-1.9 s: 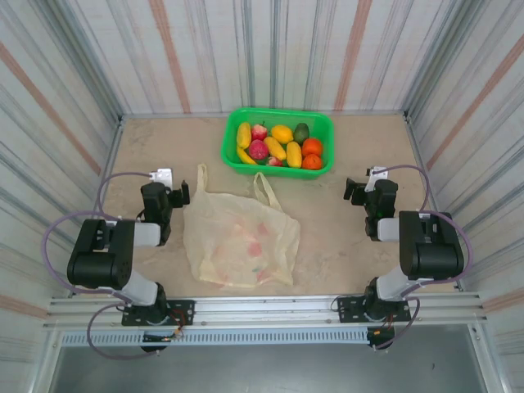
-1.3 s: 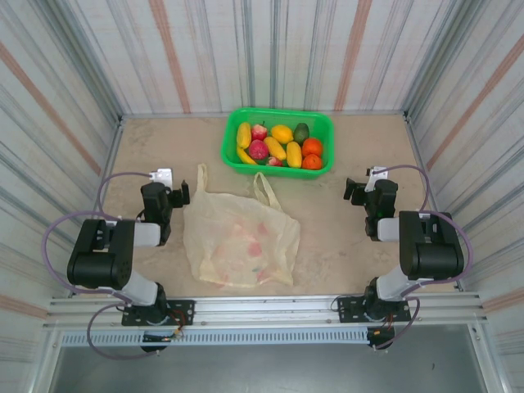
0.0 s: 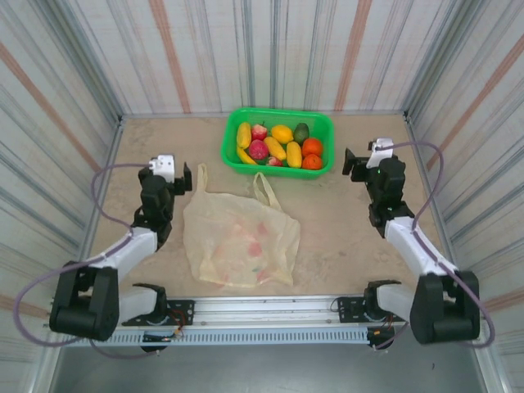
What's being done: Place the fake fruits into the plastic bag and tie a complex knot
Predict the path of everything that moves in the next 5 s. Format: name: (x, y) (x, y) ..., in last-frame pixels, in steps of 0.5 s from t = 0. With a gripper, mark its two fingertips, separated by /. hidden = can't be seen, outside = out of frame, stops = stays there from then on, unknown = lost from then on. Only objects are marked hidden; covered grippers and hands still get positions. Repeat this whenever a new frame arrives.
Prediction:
translucent printed plastic bag: (241, 236) (241, 236) (241, 236) (242, 226) (240, 223) (237, 219) (237, 214) (233, 197) (243, 205) (243, 205) (222, 182)
robot's left gripper: (153, 165)/(184, 165) (177, 153)/(213, 165) (172, 196)/(202, 193) (174, 190)/(200, 178) (187, 170)/(204, 158) (210, 166)/(215, 163) (210, 155)/(210, 155) (204, 126)/(204, 126) (219, 168)/(219, 168) (217, 138)/(217, 138) (227, 103)/(227, 103)
robot's right gripper: (347, 150)/(378, 151) (323, 150)/(357, 145) (266, 198)/(290, 193) (267, 210)/(267, 210) (260, 200)/(260, 200) (257, 204)/(257, 204) (261, 201)/(261, 201) (265, 169)/(280, 157) (271, 151)/(299, 138) (253, 167)/(274, 159) (252, 207)/(253, 207)

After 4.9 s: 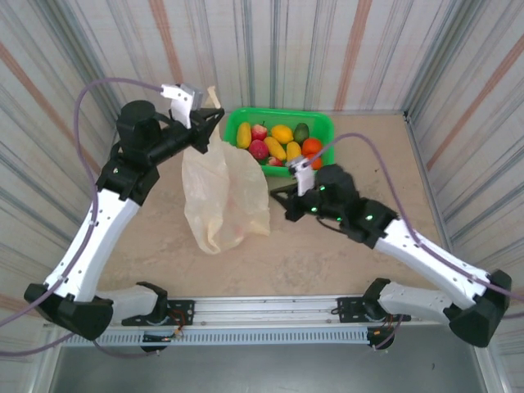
translucent printed plastic bag: (224, 190) (217, 151) (220, 169) (224, 187) (227, 205) (222, 206) (221, 206) (222, 205) (229, 203) (236, 202) (240, 204)
robot's left gripper: (222, 112)/(222, 112) (235, 124)/(235, 124) (238, 226)/(238, 226) (254, 270)/(254, 270) (254, 289)/(254, 289) (245, 254)/(245, 254) (245, 251)/(245, 251) (243, 247)/(243, 247) (240, 228)/(249, 242) (244, 221)/(260, 236) (234, 225)/(249, 226)
robot's right gripper: (272, 194)/(272, 194) (213, 170)/(223, 166) (242, 245)/(256, 228) (282, 181)/(302, 170) (257, 182)/(276, 171) (275, 200)/(296, 190) (269, 225)/(290, 216) (275, 205)/(275, 205) (273, 191)/(273, 191) (266, 188)/(266, 188) (264, 184)/(264, 184)

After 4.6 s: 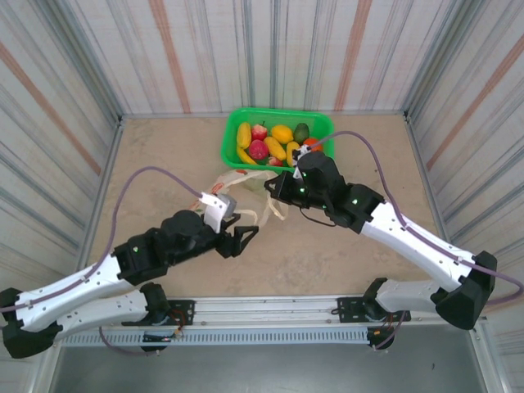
translucent printed plastic bag: (237, 201) (240, 204) (243, 207) (244, 209) (245, 210) (246, 212) (245, 210) (245, 208) (239, 199) (253, 217) (238, 205)
robot's left gripper: (240, 217)/(256, 229) (235, 227)/(250, 226) (246, 225)/(258, 221) (258, 227)/(268, 222) (251, 236)/(268, 237) (252, 241)/(271, 246) (225, 240)/(240, 243) (228, 232)/(246, 229) (213, 186)/(236, 186) (223, 210)/(244, 214) (260, 239)/(278, 245)
robot's right gripper: (266, 185)/(266, 185) (264, 185)/(264, 185) (264, 187)/(264, 187) (268, 184)/(268, 184) (269, 183)/(269, 183) (271, 175)/(271, 175) (257, 162)/(257, 162) (248, 147)/(248, 147) (285, 182)/(285, 182) (271, 174)/(271, 174) (270, 166)/(270, 166)

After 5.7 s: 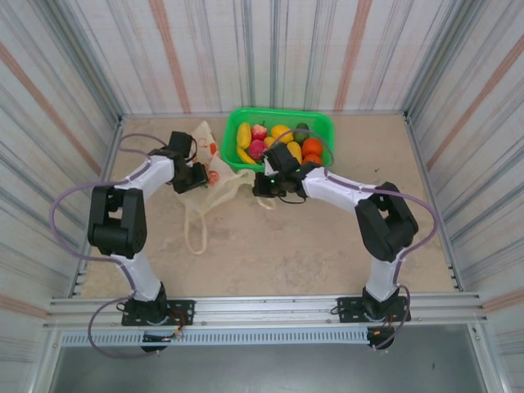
translucent printed plastic bag: (207, 175) (194, 179) (194, 184) (194, 186) (195, 188) (198, 190) (207, 186) (210, 182) (197, 189) (200, 183) (202, 180)
green plastic basket: (278, 142) (278, 142) (278, 142) (278, 142) (278, 142) (278, 142) (278, 142) (278, 142) (278, 142) (279, 143) (306, 156)
oblong yellow fruit: (244, 135) (244, 135) (244, 135) (244, 135) (244, 135) (244, 135) (244, 135) (244, 135) (244, 135) (245, 136) (268, 150)
pink dragon fruit: (258, 150) hidden (258, 150) (258, 150) (258, 150) (258, 150) (258, 150) (258, 150) (258, 150) (259, 150) (284, 165)
yellow banana: (245, 156) (245, 156) (245, 156) (245, 156) (245, 156) (245, 156) (245, 156) (245, 156) (245, 157) (247, 158) (272, 173)
red apple: (259, 132) (259, 132) (259, 132) (259, 132) (259, 132) (259, 132) (259, 132) (259, 132) (259, 132) (261, 132) (283, 146)
yellow lemon: (282, 133) (282, 133) (282, 133) (282, 133) (282, 133) (282, 133) (282, 133) (282, 133) (282, 134) (283, 135) (306, 147)
oblong yellow fruit: (275, 148) (275, 148) hidden hidden hidden hidden (275, 148) (275, 148) (275, 148) (276, 149) (301, 162)
oblong yellow fruit: (294, 155) (294, 155) (294, 155) (294, 155) (294, 155) (294, 155) hidden hidden (294, 155) (295, 156) (321, 168)
green avocado: (301, 133) (301, 133) (301, 133) (301, 133) (301, 133) (301, 133) (301, 133) hidden hidden (302, 134) (325, 145)
orange: (312, 147) (312, 147) (312, 147) (312, 147) (312, 147) (312, 147) (312, 147) hidden (312, 147) (313, 148) (338, 159)
orange: (312, 163) (312, 163) (312, 163) hidden hidden hidden hidden (312, 163) (312, 163) (313, 164) (340, 175)
small red strawberry: hidden hidden hidden hidden hidden hidden hidden hidden (274, 162) (276, 163) (302, 177)
robot's left gripper: (192, 188)/(207, 182) (170, 183)/(192, 175) (191, 247)/(217, 247) (226, 254)/(248, 259) (237, 263)/(259, 270) (260, 272)/(262, 273) (245, 243)/(245, 243) (173, 185)/(173, 185) (182, 164)/(182, 164) (196, 153)/(196, 153) (197, 146)/(197, 146)
robot's right gripper: (254, 191)/(254, 191) (232, 182)/(232, 182) (242, 175)/(242, 175) (243, 176)/(243, 176) (244, 175)/(244, 175) (247, 181)/(247, 181) (262, 169)/(262, 169) (261, 158)/(261, 158) (290, 128)/(293, 129) (317, 161)/(317, 161) (349, 178)/(349, 178)

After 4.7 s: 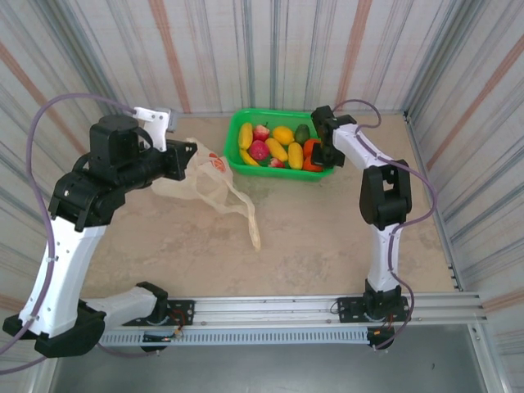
translucent printed plastic bag: (201, 180) (203, 180) (212, 182) (218, 185) (218, 186) (218, 186) (218, 186) (218, 186) (202, 175) (208, 182) (210, 188)
green plastic basket: (279, 144) (323, 165) (342, 173) stops
oblong yellow fruit: (246, 136) (284, 159) (299, 170) (300, 171) (288, 179) (268, 193) (247, 206) (236, 210) (231, 179) (236, 185) (233, 189)
pink dragon fruit: (259, 151) (301, 174) (319, 184) (319, 185) hidden hidden hidden hidden (319, 185) hidden hidden
yellow banana: (248, 159) (288, 182) (305, 192) (305, 192) hidden hidden hidden hidden (305, 192) stops
red apple: (261, 133) (297, 154) (312, 165) (313, 167) (313, 167) stops
yellow lemon: (283, 135) (321, 154) (336, 163) stops
oblong yellow fruit: (277, 150) (317, 170) (334, 179) (334, 179) hidden hidden hidden (334, 179) hidden (334, 179) (334, 179)
oblong yellow fruit: (296, 156) (338, 176) (356, 184) stops
green avocado: (302, 134) (340, 152) hidden hidden hidden hidden (356, 159) stops
orange: (314, 148) (354, 166) hidden hidden hidden hidden (372, 173) stops
orange: (313, 165) (359, 183) (378, 190) stops
small red strawberry: (276, 164) (320, 187) (338, 196) (338, 196) hidden hidden hidden hidden hidden hidden hidden
robot's left gripper: (195, 148)/(195, 148) (202, 145)/(202, 145) (233, 157)/(233, 157) (223, 173)/(223, 173) (215, 186)/(215, 186) (216, 184)/(216, 184) (212, 186)/(212, 186) (213, 188)/(213, 188) (219, 205)/(219, 205) (190, 185)/(190, 185) (204, 192)/(204, 192)
robot's right gripper: (326, 167)/(326, 167) (373, 188)/(373, 188) (311, 163)/(334, 165) (292, 165)/(309, 166) (292, 172)/(304, 173) (297, 159)/(308, 159) (241, 204)/(248, 198) (236, 222)/(243, 216) (215, 174)/(225, 174) (240, 167)/(257, 168) (223, 190)/(243, 185)

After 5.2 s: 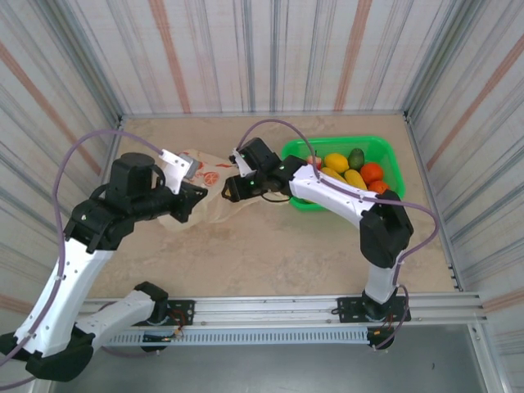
translucent printed plastic bag: (209, 189) (210, 189) (213, 188) (213, 187) (213, 187) (212, 186) (211, 186) (206, 175) stops
oblong yellow fruit: (230, 188) (230, 188) (230, 188) (230, 188) (230, 188) (230, 188) (230, 188) (227, 180) stops
pink dragon fruit: hidden (319, 185) (319, 185) (315, 183) (317, 179) (295, 174) (251, 189) (224, 175) (217, 179) (220, 184) (221, 185)
robot's right gripper: (223, 195)/(238, 191) (241, 174)/(256, 170) (301, 175)/(324, 175) (303, 182)/(325, 180) (306, 183)/(325, 182) (292, 162)/(311, 161) (239, 193)/(255, 188) (211, 165)/(229, 166) (208, 163)/(231, 168) (222, 171)/(234, 170) (292, 155)/(309, 157)

